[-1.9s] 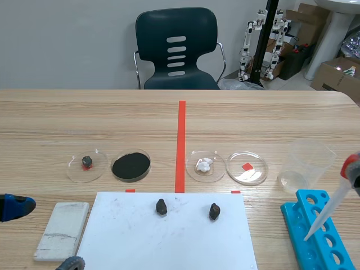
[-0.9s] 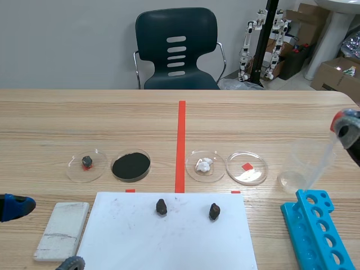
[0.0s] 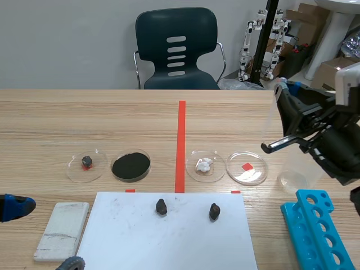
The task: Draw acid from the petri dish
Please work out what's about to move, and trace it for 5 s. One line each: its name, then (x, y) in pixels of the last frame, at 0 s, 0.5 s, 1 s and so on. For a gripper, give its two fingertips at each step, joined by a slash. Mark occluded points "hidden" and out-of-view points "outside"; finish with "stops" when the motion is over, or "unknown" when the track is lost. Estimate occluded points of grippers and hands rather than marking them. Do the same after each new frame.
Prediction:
clear plastic dropper pipette: (273, 105) (252, 117) (256, 127) (253, 136) (253, 138) stops
robot's right gripper: (285, 84)/(287, 84) (262, 99)/(263, 99) (266, 108)/(267, 108) (262, 118)/(264, 117) (262, 121)/(263, 120) (262, 121)/(263, 121) (262, 122)/(263, 121) (261, 122)/(262, 121) (260, 122)/(262, 121) stops

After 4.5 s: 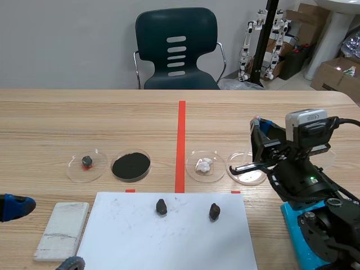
clear plastic dropper pipette: (251, 138) (251, 139) (250, 139) (250, 139) (250, 139) (250, 139) (250, 139) (250, 139) (250, 139) (248, 129) (291, 101)
robot's right gripper: (260, 121)/(262, 121) (258, 122)/(260, 121) (258, 122)/(260, 121) (257, 122)/(261, 121) (257, 122)/(261, 121) (257, 122)/(261, 121) (257, 122)/(261, 121) (257, 122)/(261, 121) (257, 122)/(261, 121) (256, 112)/(260, 111) (303, 78)/(308, 77)

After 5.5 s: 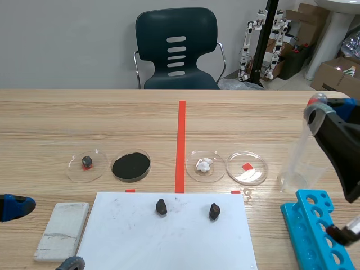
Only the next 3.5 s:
clear plastic dropper pipette: (304, 136) (323, 138) (330, 136) stops
robot's right gripper: (320, 105)/(324, 102) (347, 98)/(352, 95) (348, 101)/(353, 99) stops

